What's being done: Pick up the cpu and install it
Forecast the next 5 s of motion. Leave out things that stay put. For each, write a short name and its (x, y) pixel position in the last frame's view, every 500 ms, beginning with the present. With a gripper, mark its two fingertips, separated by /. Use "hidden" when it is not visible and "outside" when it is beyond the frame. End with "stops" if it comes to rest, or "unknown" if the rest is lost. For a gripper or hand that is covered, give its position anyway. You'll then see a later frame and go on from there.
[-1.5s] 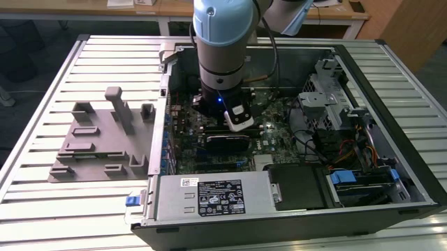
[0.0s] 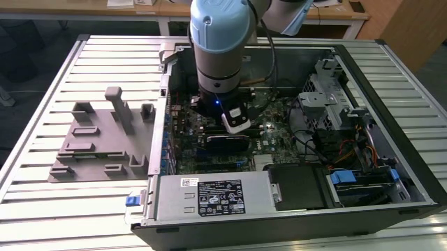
gripper: (219, 124)/(218, 124) (218, 123)/(218, 123) (218, 122)/(218, 122) (218, 119)/(218, 119) (218, 115)/(218, 115) (219, 112)/(218, 112) (219, 110)/(219, 110) (222, 111)/(222, 111) (226, 113)/(225, 113) (227, 115)/(226, 115) (227, 117)/(226, 117)

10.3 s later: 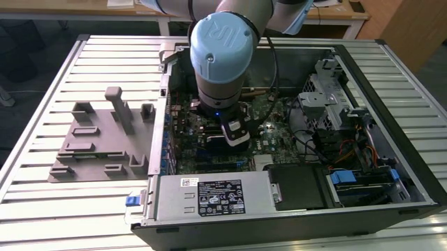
gripper: (219, 123)/(218, 123) (219, 121)/(219, 121) (219, 117)/(219, 117) (219, 112)/(219, 112) (220, 111)/(219, 111) (221, 112)/(220, 112) (223, 116)/(222, 116) (226, 117)/(226, 117) (228, 118)/(228, 118) (227, 120)/(227, 120) (227, 122)/(226, 122)

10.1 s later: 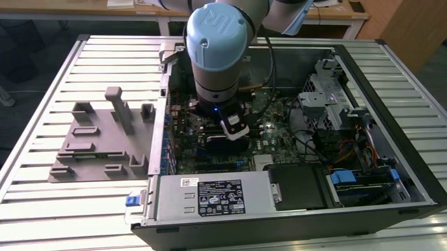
gripper: (217, 123)/(217, 123) (217, 121)/(217, 121) (217, 119)/(217, 119) (217, 121)/(217, 121) (221, 119)/(220, 119) (224, 117)/(224, 117) (228, 115)/(227, 115) (230, 116)/(230, 116) (232, 115)/(232, 115) stops

